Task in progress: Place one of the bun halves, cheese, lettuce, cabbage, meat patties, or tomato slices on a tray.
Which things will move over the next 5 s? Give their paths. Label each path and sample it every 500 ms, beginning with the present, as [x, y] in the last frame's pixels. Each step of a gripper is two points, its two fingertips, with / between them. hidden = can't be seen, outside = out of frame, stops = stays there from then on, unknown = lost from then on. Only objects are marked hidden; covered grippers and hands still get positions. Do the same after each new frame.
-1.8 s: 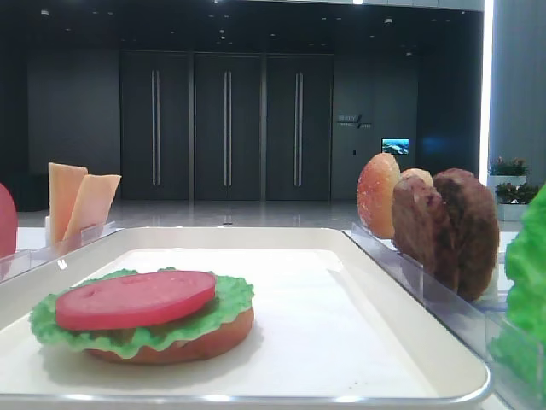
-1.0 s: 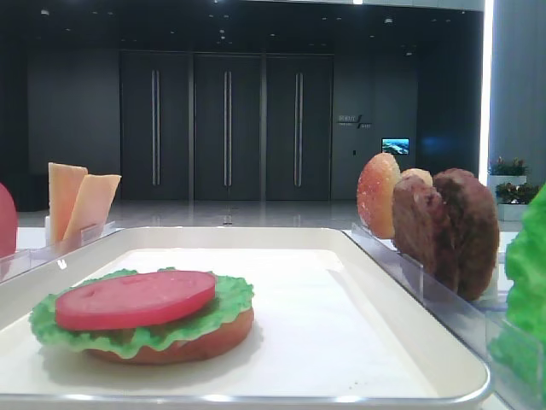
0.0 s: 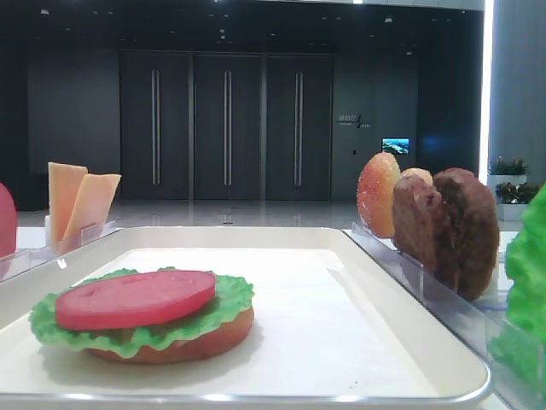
brown meat patty: [426, 236] [426, 236] [426, 236] [426, 236] [426, 236] [426, 236] [426, 236] [430, 237] [435, 196] [415, 104] [345, 82]
black robot gripper: outside outside [407, 53]/[465, 70] [381, 72]/[449, 90] [370, 123]/[442, 140] [378, 169]/[449, 181] [383, 195]/[454, 204] [402, 207]/[456, 210] [421, 167]/[459, 164] [400, 64]/[436, 65] [334, 34]/[371, 42]

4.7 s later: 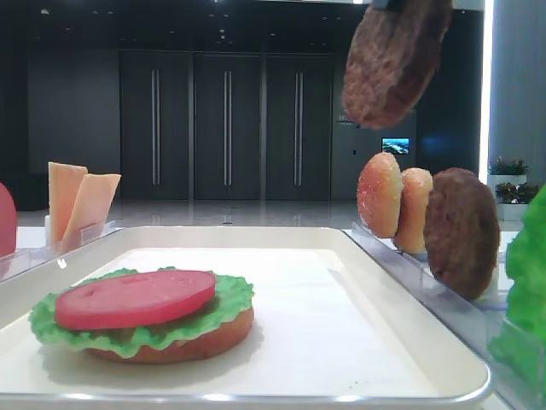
brown meat patty: [398, 56] [303, 103] [209, 150] [115, 196] [121, 221] [130, 240] [135, 243] [140, 246] [151, 267] [156, 278] [156, 278]
black robot gripper: [380, 8]/[415, 12] [299, 55]/[335, 65] [218, 103]/[255, 118] [137, 150]/[175, 171] [143, 174]/[180, 195] [150, 191]/[187, 217] [148, 188]/[181, 232] [144, 155]/[209, 229] [287, 147]/[357, 190] outside outside

